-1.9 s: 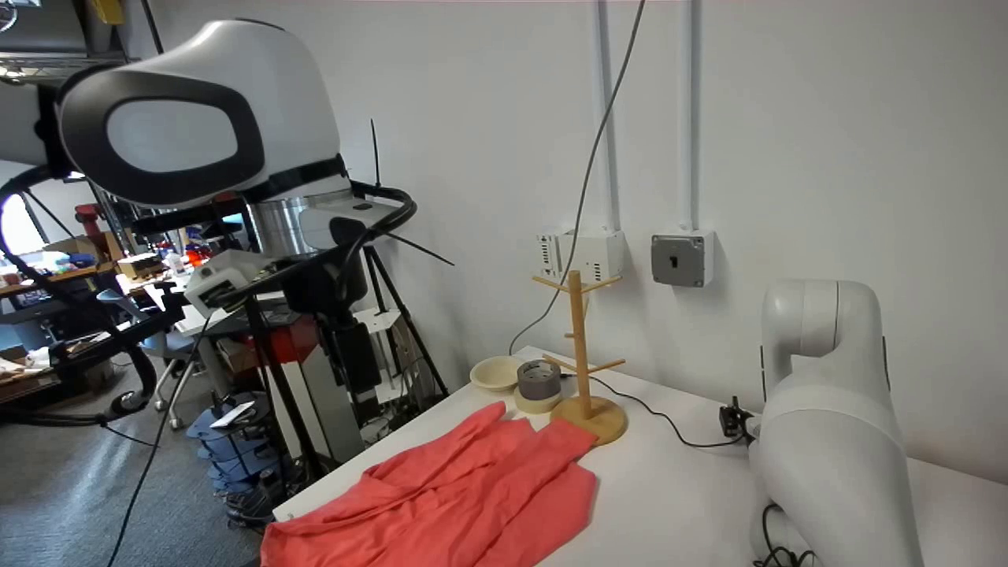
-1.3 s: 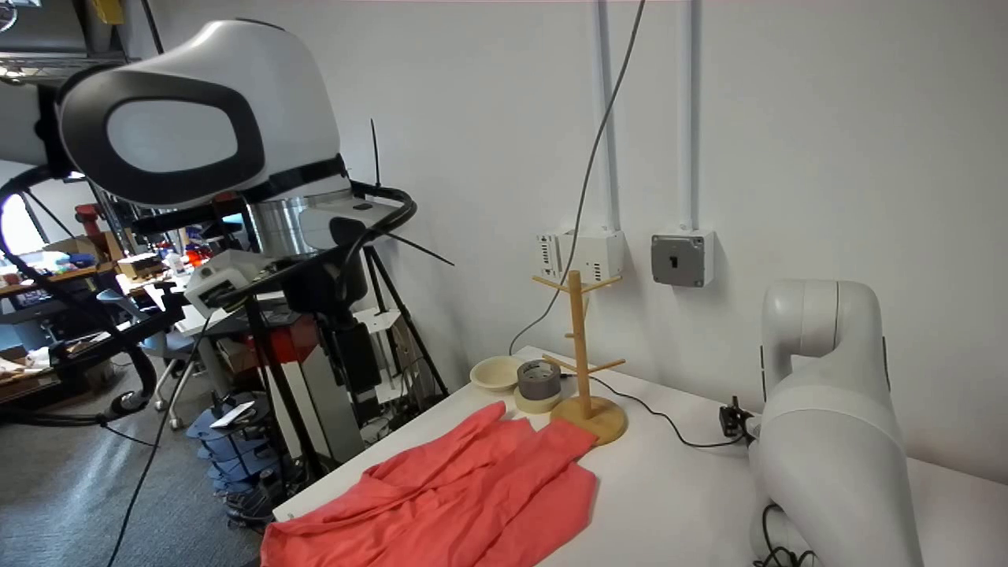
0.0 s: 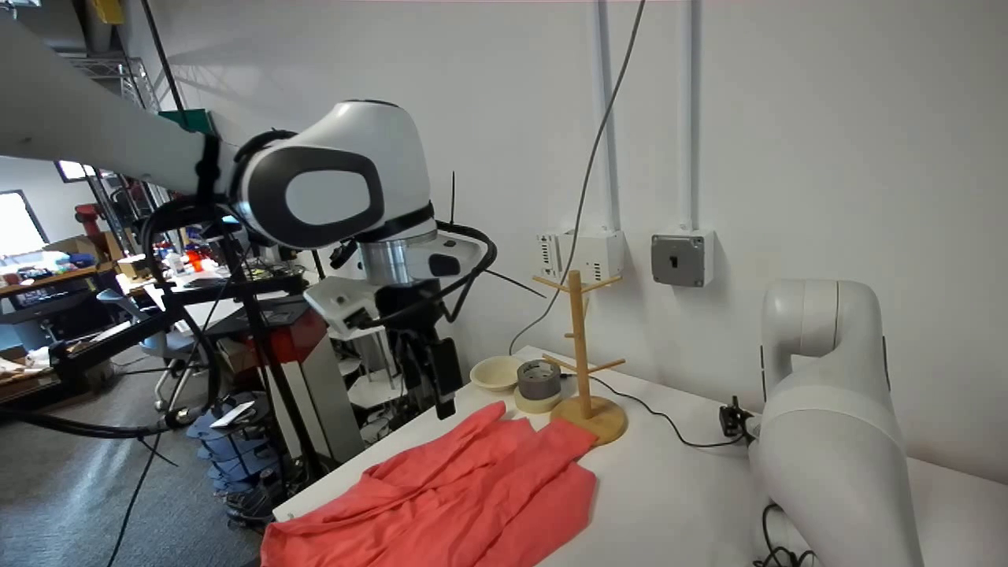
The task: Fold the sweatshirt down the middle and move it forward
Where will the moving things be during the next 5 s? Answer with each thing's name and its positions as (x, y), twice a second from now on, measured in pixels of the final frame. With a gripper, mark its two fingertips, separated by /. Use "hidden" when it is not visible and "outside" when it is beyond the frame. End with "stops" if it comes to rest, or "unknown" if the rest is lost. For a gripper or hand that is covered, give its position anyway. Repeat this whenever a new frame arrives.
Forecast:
gripper: (444, 415)/(415, 387) (482, 398)/(450, 376) (492, 410)/(457, 389) (529, 452)/(489, 429) (559, 447)/(516, 428) (558, 447)/(516, 428) (564, 486)/(520, 465) (591, 481)/(544, 465) (602, 491)/(556, 474) (599, 502)/(564, 487) (592, 502)/(576, 495)

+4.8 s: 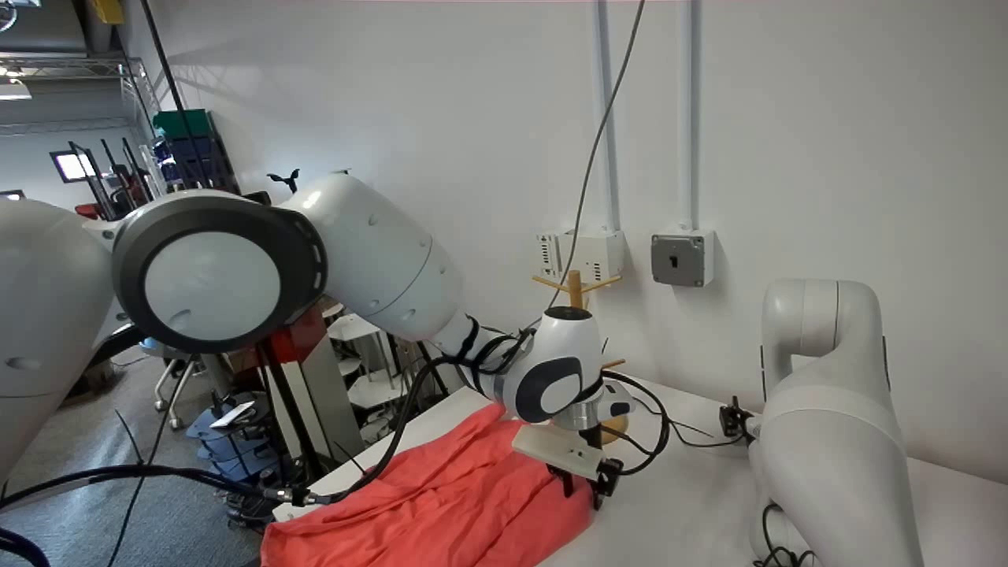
coral red sweatshirt: (446, 509) (455, 509) (472, 507) (478, 506) (468, 510) (459, 516) (449, 520) stops
gripper: (597, 505)/(570, 494) (589, 496)/(586, 494) (614, 471)/(611, 469) (600, 437)/(596, 437) (558, 442)/(554, 442) (497, 462)/(493, 462) (451, 503)/(447, 501) (418, 526)/(405, 517) (456, 499)/(414, 478) (524, 454)/(475, 441) (532, 456)/(484, 443)

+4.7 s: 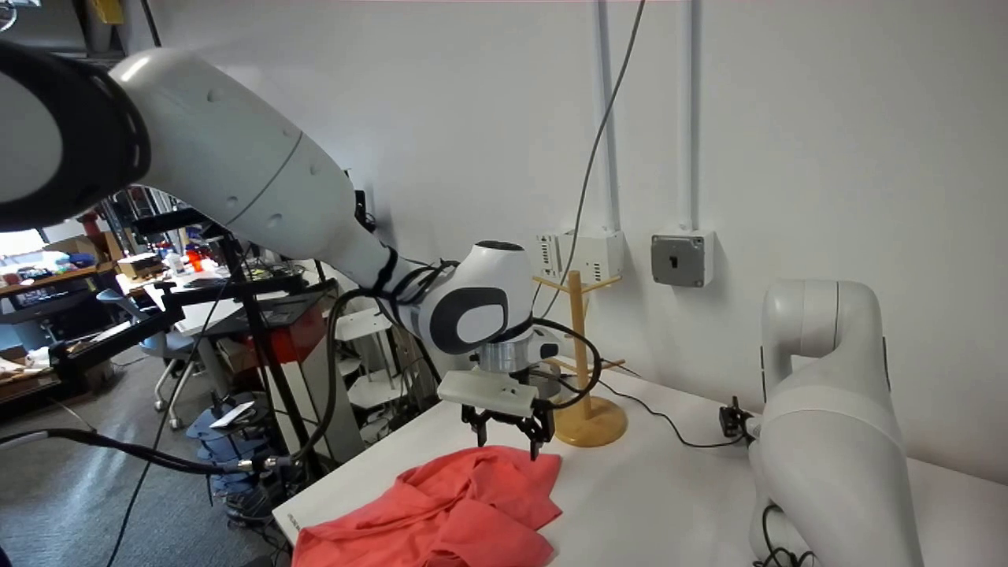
coral red sweatshirt: (444, 524) (444, 524) (444, 524) (444, 524) (444, 524) (445, 524) (447, 526) (444, 525) (439, 525) (432, 527) (423, 528)
gripper: (532, 456)/(484, 443) (532, 458)/(484, 445) (537, 467)/(489, 459) (556, 464)/(510, 461) (574, 463)/(532, 461) (575, 461)/(544, 459) (565, 456)/(560, 456) (555, 453)/(552, 453) (500, 445)/(497, 445) (439, 448)/(436, 447) (390, 447)/(387, 445)

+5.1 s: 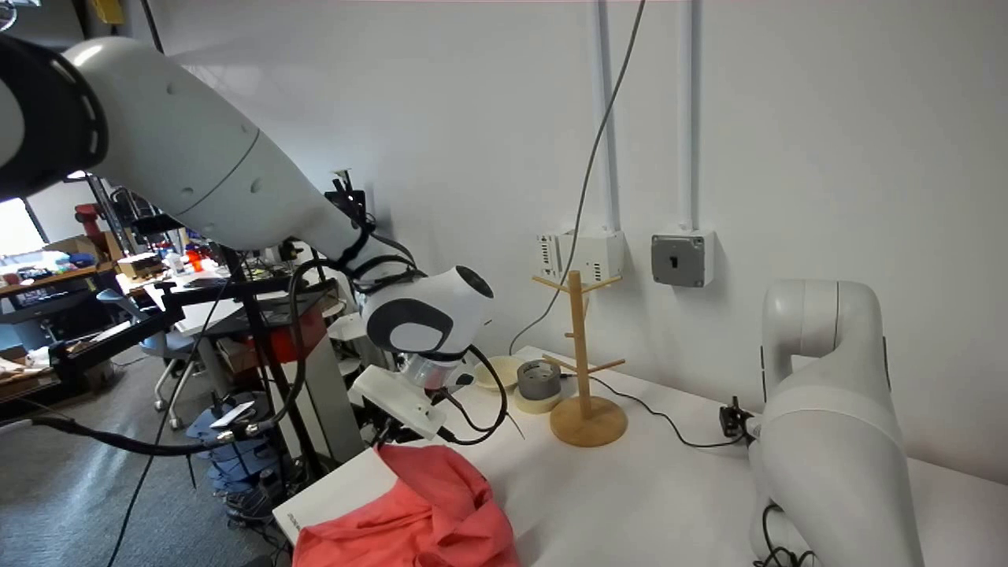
gripper: (378, 445)/(376, 444) (350, 452)/(348, 450) (347, 474)/(344, 471) (352, 486)/(330, 461) (415, 489)/(373, 459) (468, 503)/(424, 476) (482, 526)/(437, 500) (461, 534)/(442, 521) (389, 517)/(387, 515) (373, 520)/(362, 508) (390, 519)/(360, 484)

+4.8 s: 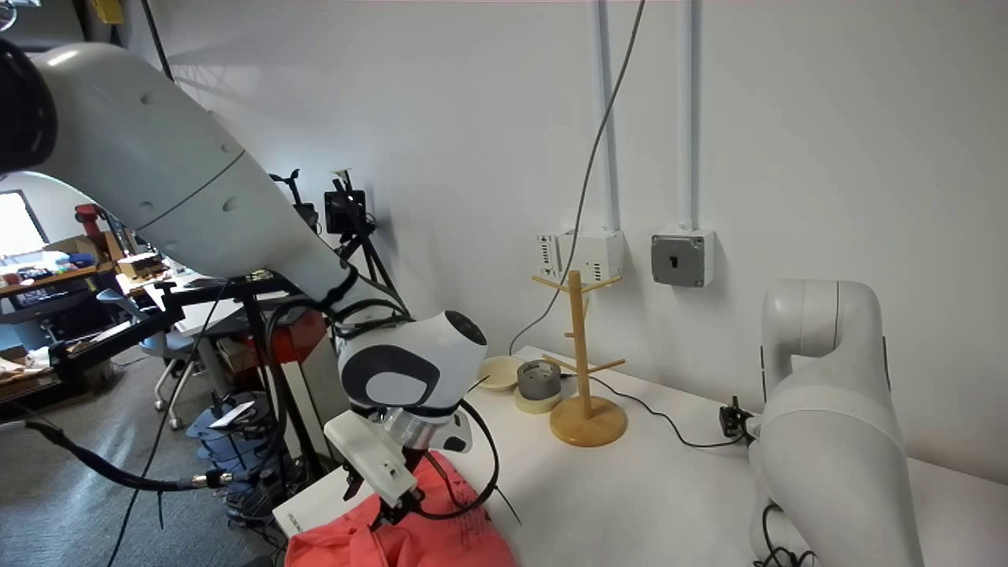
coral red sweatshirt: (405, 532) (405, 532) (405, 532) (405, 532) (408, 532) (432, 531) (480, 526) (512, 520) stops
gripper: (373, 524)/(351, 497) (431, 509)/(393, 473) (436, 517)/(399, 482) (448, 528)/(413, 494) (453, 551)/(420, 515) (483, 556)/(447, 525) (539, 518)/(497, 500) (574, 489)/(531, 479) (550, 491)/(511, 472) (529, 454)/(490, 438) (491, 455)/(447, 443)

